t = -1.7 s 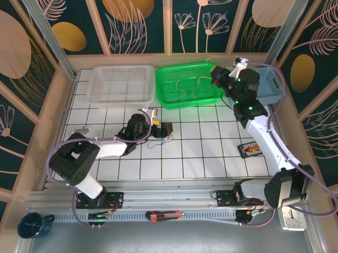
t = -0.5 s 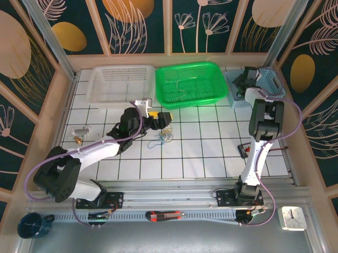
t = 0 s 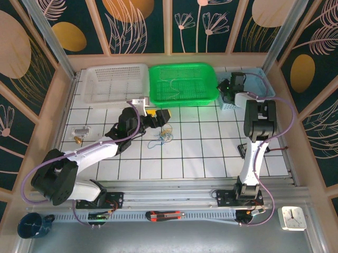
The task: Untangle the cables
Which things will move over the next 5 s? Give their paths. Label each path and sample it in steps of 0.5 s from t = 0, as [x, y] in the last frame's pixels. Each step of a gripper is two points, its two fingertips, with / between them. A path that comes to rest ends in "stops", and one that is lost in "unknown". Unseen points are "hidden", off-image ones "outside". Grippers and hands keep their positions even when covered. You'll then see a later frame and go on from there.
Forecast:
robot's left gripper: [156, 111]/[169, 111] [155, 113]/[168, 113] [153, 114]/[167, 113] [151, 117]/[164, 115] [140, 124]/[152, 118] [142, 125]/[153, 119] [142, 127]/[154, 121] stops
robot's right gripper: [221, 87]/[221, 87] [235, 71]/[235, 71] [241, 70]/[244, 73] [234, 71]/[240, 76] [180, 108]/[187, 109] [167, 132]/[174, 129] [163, 135]/[169, 132] [164, 131]/[167, 130] [166, 128]/[166, 128] [165, 127]/[170, 125] [164, 131]/[169, 128]

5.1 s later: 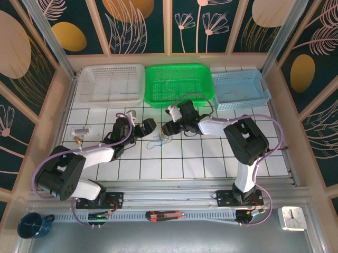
thin yellow cable: [165, 133] [164, 132] [164, 131] [163, 128] [163, 127] [164, 128] [164, 128] [164, 129] [164, 128] [164, 127] [165, 125]
robot's left gripper: [143, 128]/[154, 122] [143, 127]/[154, 121] [143, 128]/[155, 123] [145, 127]/[155, 123] [153, 118]/[158, 115] [160, 120]/[165, 117] [155, 125]/[159, 123] [157, 126]/[160, 125] [161, 124]/[161, 124] [163, 121]/[163, 121] [163, 121]/[163, 121]
robot's right gripper: [163, 130]/[168, 127] [165, 128]/[165, 128] [167, 125]/[167, 125] [168, 124]/[168, 124] [168, 125]/[168, 125] [168, 126]/[168, 126] [168, 126]/[168, 126] [168, 125]/[168, 125] [168, 126]/[168, 126] [169, 126]/[172, 125] [177, 114]/[183, 114]

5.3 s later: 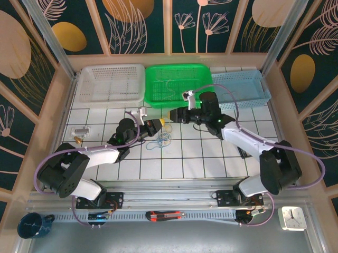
thin yellow cable: [165, 124] [165, 124] [165, 122] [166, 110] [177, 102] [220, 87] [230, 93] stops
robot's left gripper: [163, 121]/[163, 121] [163, 121]/[163, 121] [164, 121]/[164, 121] [157, 123]/[164, 122] [153, 121]/[163, 121] [151, 123]/[163, 121] [151, 125]/[163, 123] [142, 123]/[154, 118] [135, 128]/[147, 122] [138, 130]/[149, 123] [139, 130]/[150, 124]
robot's right gripper: [168, 114]/[173, 113] [165, 119]/[169, 118] [168, 115]/[168, 115] [173, 106]/[173, 106] [175, 101]/[175, 101] [231, 71]/[231, 71] [234, 74]/[240, 79] [198, 83]/[204, 86] [167, 128]/[174, 125] [164, 130]/[171, 126] [163, 131]/[165, 129]

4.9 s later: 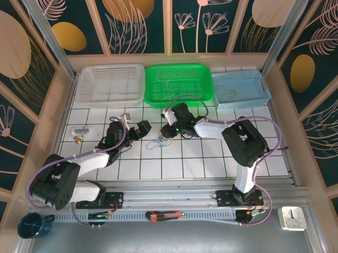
thin yellow cable: [166, 135] [167, 133] [169, 131] [170, 131] [170, 131] [169, 131] [169, 130] [169, 129] [169, 127] [168, 127] [171, 116]
thin blue cable: [158, 142] [159, 142] [164, 139] stops
robot's left gripper: [139, 130]/[149, 124] [139, 131]/[150, 124] [144, 131]/[155, 127] [150, 130]/[162, 128] [159, 121]/[163, 117] [161, 124]/[165, 121] [163, 123]/[165, 121] [164, 120]/[164, 120] [163, 116]/[163, 116] stops
robot's right gripper: [162, 132]/[166, 129] [164, 129]/[164, 129] [170, 124]/[170, 124] [170, 124]/[170, 124] [169, 125]/[169, 125] [168, 125]/[168, 125] [168, 125]/[168, 125] [167, 127]/[171, 126] [174, 120]/[180, 118] [167, 121]/[172, 119] [168, 119]/[168, 119]

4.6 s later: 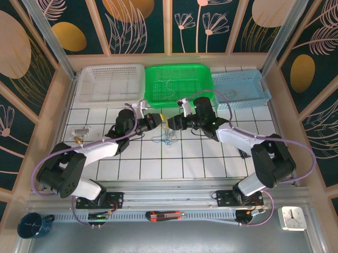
thin yellow cable: [168, 126] [172, 114] [174, 104] [171, 103] [169, 102] [178, 97] [215, 83] [233, 90] hidden [233, 93] [233, 93]
robot's left gripper: [163, 116]/[163, 116] [161, 117]/[166, 115] [156, 120]/[164, 117] [157, 116]/[165, 114] [156, 111]/[161, 108] [158, 114]/[159, 113] [159, 119]/[162, 117] [154, 119]/[163, 117] [148, 120]/[159, 117] [139, 113]/[150, 109] [144, 127]/[154, 126]
robot's right gripper: [166, 122]/[171, 120] [170, 117]/[170, 117] [178, 104]/[178, 104] [172, 103]/[172, 103] [166, 107]/[166, 107] [183, 95]/[183, 95] [223, 74]/[223, 74] [237, 71]/[240, 77] [221, 79]/[226, 84] [175, 119]/[182, 119] [170, 133]/[177, 131]

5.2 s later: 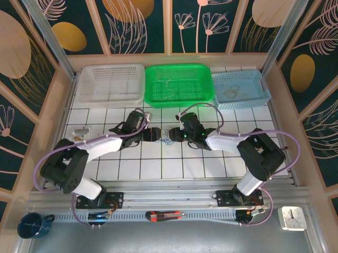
thin blue cable: [164, 139] [164, 139] [166, 137] [167, 134] [170, 126] [170, 124] [169, 120] [170, 112] [171, 99] [168, 69] [133, 62]
robot's left gripper: [148, 132]/[159, 133] [149, 133]/[159, 136] [153, 135]/[160, 137] [161, 126]/[161, 126] [165, 122]/[165, 122] [166, 119]/[166, 119] [166, 113]/[166, 113] [167, 106]/[167, 106] [168, 86]/[168, 86] [160, 53]/[160, 53] [127, 45]/[127, 45]
robot's right gripper: [171, 133]/[178, 132] [175, 133]/[182, 132] [175, 133]/[181, 132] [175, 133]/[181, 132] [179, 128]/[185, 128] [175, 114]/[182, 114] [170, 133]/[176, 130] [166, 128]/[173, 124] [172, 127]/[177, 126] [174, 131]/[180, 132] [176, 121]/[183, 121]

